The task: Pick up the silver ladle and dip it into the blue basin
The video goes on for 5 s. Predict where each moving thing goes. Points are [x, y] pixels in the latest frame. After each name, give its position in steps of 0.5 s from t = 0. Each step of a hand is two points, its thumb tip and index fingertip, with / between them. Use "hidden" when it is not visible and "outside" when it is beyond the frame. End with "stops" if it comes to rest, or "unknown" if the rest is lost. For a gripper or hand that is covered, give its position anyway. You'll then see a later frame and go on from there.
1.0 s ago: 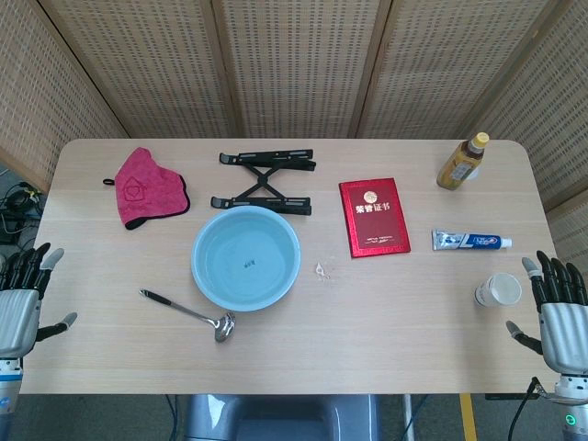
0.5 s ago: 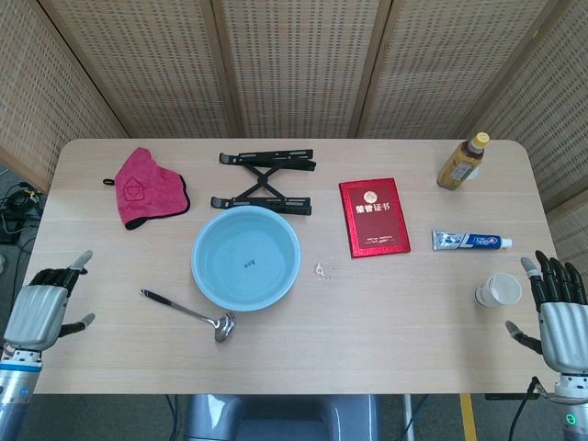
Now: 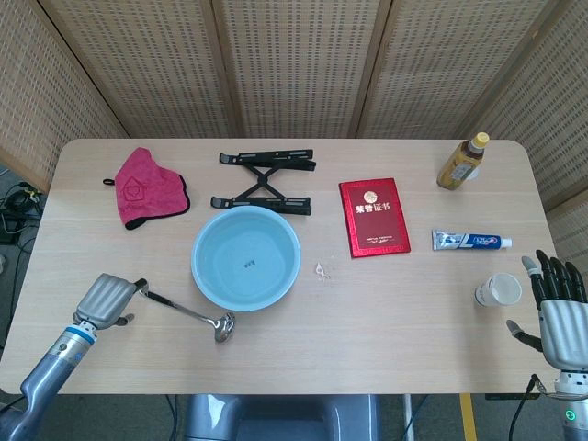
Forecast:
silver ladle with black handle: [191, 313] [191, 313] [191, 313] [191, 313] [190, 316] [190, 319] [193, 316] [211, 273] [219, 241] [230, 246] [232, 247]
left robot hand: [132, 316]/[146, 289] [159, 309]/[167, 293] [166, 305]/[173, 296] [170, 306]/[177, 297] [171, 305]/[178, 297] [172, 303]/[178, 296] [175, 300]/[181, 295] [191, 260]/[198, 251] [202, 231]/[209, 222] [219, 236]/[223, 225] [223, 238]/[228, 227]
right robot hand: [508, 322]/[525, 257] [511, 321]/[527, 256] [511, 321]/[527, 256] [511, 321]/[528, 256] [512, 321]/[529, 256] [512, 320]/[530, 256] [513, 320]/[531, 256] [516, 318]/[537, 254] [522, 315]/[545, 251] [526, 313]/[553, 248] [530, 312]/[559, 247]

